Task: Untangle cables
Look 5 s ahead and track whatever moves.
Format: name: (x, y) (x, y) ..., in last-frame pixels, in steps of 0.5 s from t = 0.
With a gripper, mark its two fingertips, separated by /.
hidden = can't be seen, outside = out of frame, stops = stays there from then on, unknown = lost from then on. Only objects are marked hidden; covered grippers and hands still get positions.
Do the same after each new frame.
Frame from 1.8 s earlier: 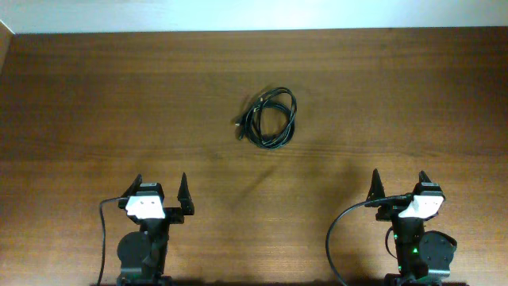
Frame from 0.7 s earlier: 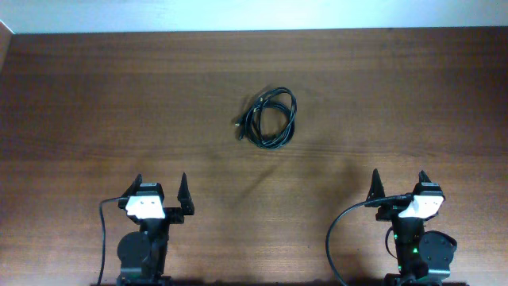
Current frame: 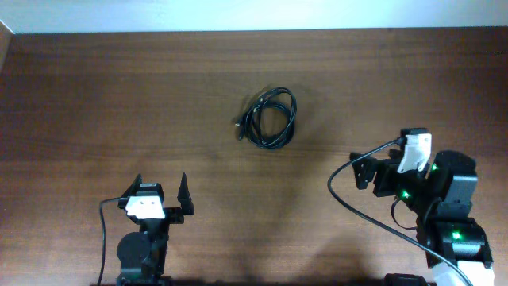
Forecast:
black cable 1: (270, 118) (270, 118) (270, 118) (270, 118) (270, 118) (271, 117) (277, 111) (275, 89) (268, 65) (254, 56) (228, 44)
black cable 2: (268, 118) (268, 118) (268, 118) (268, 118) (268, 118) (270, 118) (276, 112) (274, 91) (267, 67) (254, 57) (228, 46)
black cable 3: (268, 122) (268, 122) (268, 122) (268, 122) (268, 122) (270, 121) (276, 115) (273, 93) (267, 69) (254, 60) (228, 48)
robot's left gripper: (141, 176)/(183, 175) (144, 171)/(188, 173) (163, 133)/(203, 138) (207, 73)/(243, 81) (232, 112)/(263, 121) (234, 114)/(265, 122) (254, 126)/(254, 126) (252, 85)/(253, 85) (245, 70)/(245, 70) (231, 59)/(232, 60) (184, 43)/(185, 43)
robot's right gripper: (354, 156)/(389, 153) (353, 154)/(389, 146) (311, 101)/(350, 89) (324, 98)/(364, 82) (327, 101)/(368, 85) (328, 102)/(369, 85) (328, 103)/(369, 86) (312, 95)/(351, 76) (289, 98)/(322, 79) (268, 41)/(310, 32) (235, 60)/(272, 43)

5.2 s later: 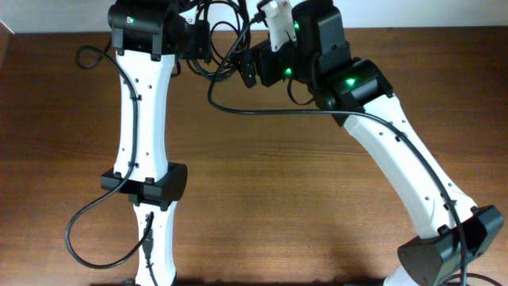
black cable 1: (218, 40) (218, 36) (67, 111) (60, 124) (60, 124) (60, 124) (60, 124) (95, 107) (153, 86) (148, 104) (162, 93)
black cable 2: (218, 41) (220, 37) (71, 118) (63, 126) (63, 126) (63, 126) (63, 126) (98, 113) (164, 94) (188, 101) (198, 103)
black cable 3: (218, 44) (220, 39) (67, 119) (57, 129) (57, 129) (57, 129) (57, 129) (92, 118) (159, 105) (185, 123) (195, 130)
robot's left gripper: (191, 44)/(191, 44) (181, 43)/(182, 43) (66, 39)/(66, 39) (44, 6)/outside (38, 122)/(83, 105) (95, 132)/(131, 126) (104, 122)/(138, 117) (134, 125)/(134, 125) (215, 36)/(215, 36) (136, 19)/(136, 19) (96, 19)/(96, 19)
robot's right gripper: (233, 59)/(268, 39) (272, 37)/(272, 37) (394, 23)/(396, 23) (316, 54)/(345, 42) (319, 59)/(348, 47) (320, 69)/(349, 58) (309, 78)/(337, 65) (309, 80)/(337, 66) (309, 85)/(336, 72) (269, 114)/(289, 100) (252, 119)/(270, 105)

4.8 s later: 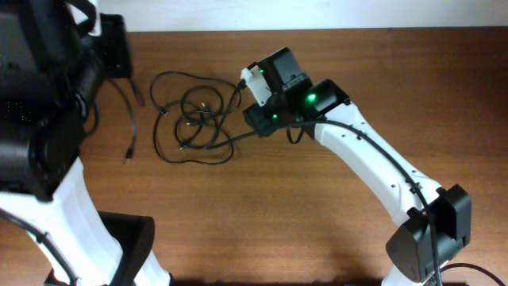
black cable 1: (127, 105) (214, 75) (301, 118) (322, 126) (339, 133) (349, 130) (399, 111) (449, 93) (462, 86) stops
robot's left gripper: (110, 20)/(110, 20) (221, 17)/(221, 17) (295, 35)/(335, 54) (163, 8)/(215, 15) (161, 24)/(213, 31) (159, 25)/(210, 33) (159, 25)/(210, 33) (159, 30)/(210, 38) (164, 35)/(214, 44) (166, 35)/(216, 44) (169, 35)/(218, 45)
robot's right gripper: (245, 121)/(263, 106) (357, 75)/(383, 68) (378, 73)/(406, 68) (327, 93)/(349, 86) (313, 103)/(318, 94) (300, 130)/(306, 108) (326, 90)/(326, 90) (485, 13)/(485, 13) (462, 41)/(462, 41) (464, 17)/outside (462, 20)/outside

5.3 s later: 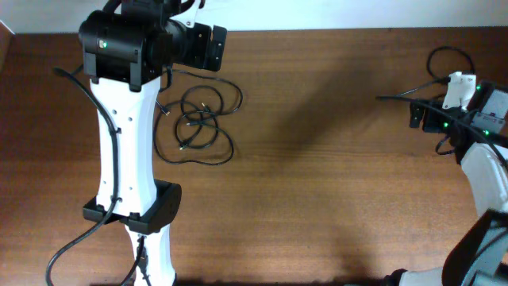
black cable 2: (198, 103) (198, 103) (198, 103) (198, 103) (198, 103) (198, 103) (198, 103) (198, 103) (199, 100) (205, 96) (193, 99)
black cable 3: (195, 130) (195, 130) (195, 130) (195, 130) (195, 130) (195, 130) (195, 130) (195, 130) (196, 130) (203, 133) (211, 131)
robot's left gripper: (169, 34)/(219, 46) (170, 35)/(219, 46) (173, 35)/(222, 47) (173, 35)/(222, 47) (173, 35)/(222, 47) (147, 32)/(200, 41) (221, 84)/(255, 92) (225, 104)/(257, 112) (238, 111)/(254, 114) (235, 26)/(235, 26) outside
robot's right gripper: (412, 103)/(452, 104) (414, 139)/(451, 153) (420, 128)/(455, 142) (451, 134)/(476, 147) (457, 72)/(457, 72) (325, 43)/(359, 33) outside outside outside (366, 0)/outside (354, 11)/outside

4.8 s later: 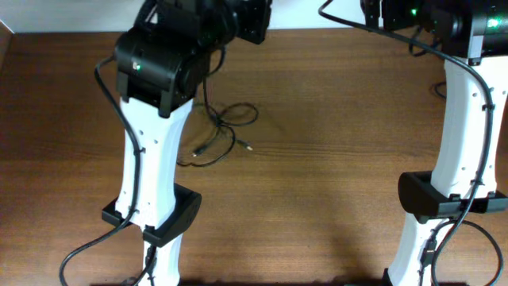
black cable 2: (212, 99) (154, 99) (181, 94) (244, 107) (310, 121) (344, 121) (344, 121) (344, 121) (344, 121) (344, 120) (348, 117)
black cable 3: (214, 134) (203, 125) (210, 139) (215, 147) stops
robot's left gripper: outside outside outside (281, 17)/(281, 17) (360, 57)/(362, 59) outside (141, 76)/(188, 83) (141, 81)/(187, 89) (140, 87)/(186, 95) stops
robot's right gripper: (362, 4)/outside (354, 12)/(400, 0) (354, 13)/(400, 1) (442, 1)/(494, 0) (461, 4)/outside (453, 4)/(500, 7) (338, 78)/(371, 67) (320, 121)/(347, 109) (333, 131)/(350, 111) (354, 136)/(358, 131) (345, 139)/(355, 127)

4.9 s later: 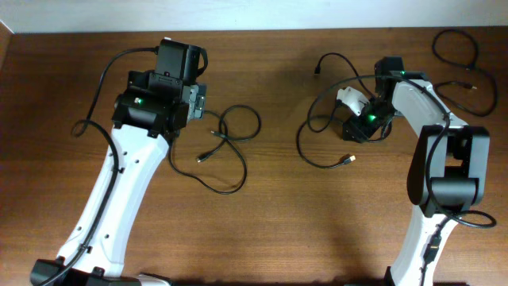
black cable 2: (346, 119) (355, 110) (380, 76) stops
black cable 3: (215, 147) (215, 147) (215, 147) (215, 147) (215, 147) (215, 147) (310, 105) (416, 86) (490, 112) (490, 140) (488, 157)
robot's left gripper: (140, 87)/(186, 95) (141, 87)/(186, 95) (146, 88)/(191, 96) (79, 70)/(130, 63) (64, 82)/(115, 73) (68, 85)/(119, 76) (69, 86)/(120, 78) stops
robot's right gripper: (344, 138)/(354, 127) (370, 132)/(370, 132) (405, 84)/(405, 84) (274, 117)/(295, 93) (220, 157)/(234, 127) (222, 165)/(235, 137) (249, 128)/(249, 128) (445, 53)/(445, 53) outside outside outside

